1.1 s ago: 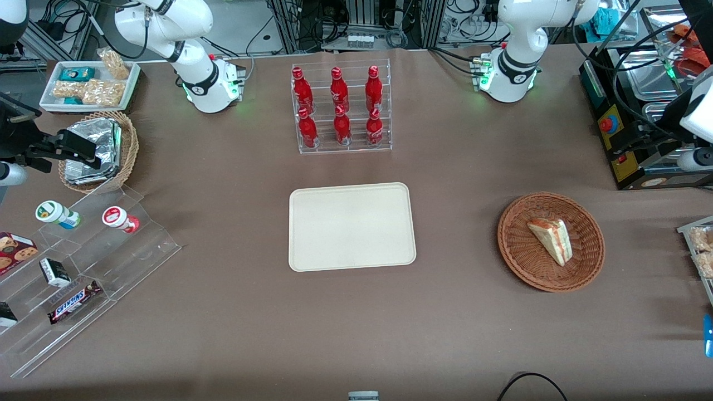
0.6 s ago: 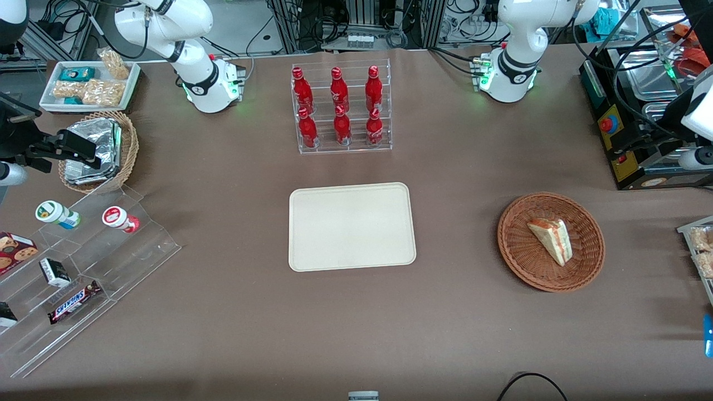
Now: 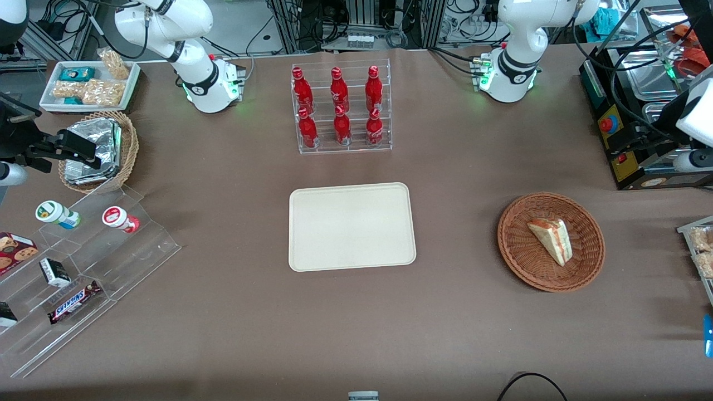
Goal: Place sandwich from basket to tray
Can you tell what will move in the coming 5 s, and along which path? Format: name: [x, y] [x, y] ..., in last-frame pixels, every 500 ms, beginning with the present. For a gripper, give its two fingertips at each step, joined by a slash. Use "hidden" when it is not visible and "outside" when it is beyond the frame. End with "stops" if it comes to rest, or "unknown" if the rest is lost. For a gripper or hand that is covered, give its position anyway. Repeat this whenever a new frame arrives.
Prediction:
triangular sandwich: [553, 239] [553, 239] [553, 239] [553, 239] [550, 238] [523, 231] [444, 235] [396, 232] [365, 227] [348, 224] [348, 224]
gripper: [609, 157]/[654, 152] [577, 191]/[616, 187] [559, 222]/[592, 217] [553, 241]/[573, 222] [547, 234]/[557, 223] [527, 221]/[532, 220] [443, 221]/[448, 220] [369, 215]/[374, 214] [345, 211]/[349, 210] [341, 215]/[353, 213] [339, 204]/[371, 198]

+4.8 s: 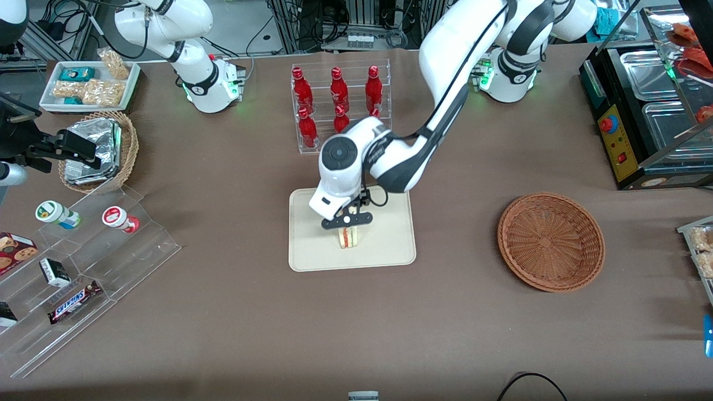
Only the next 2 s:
gripper: [332, 213]/[356, 209] [366, 202]/[399, 194] [436, 210]/[471, 203] [508, 193]/[547, 189] [565, 163]/[608, 161]

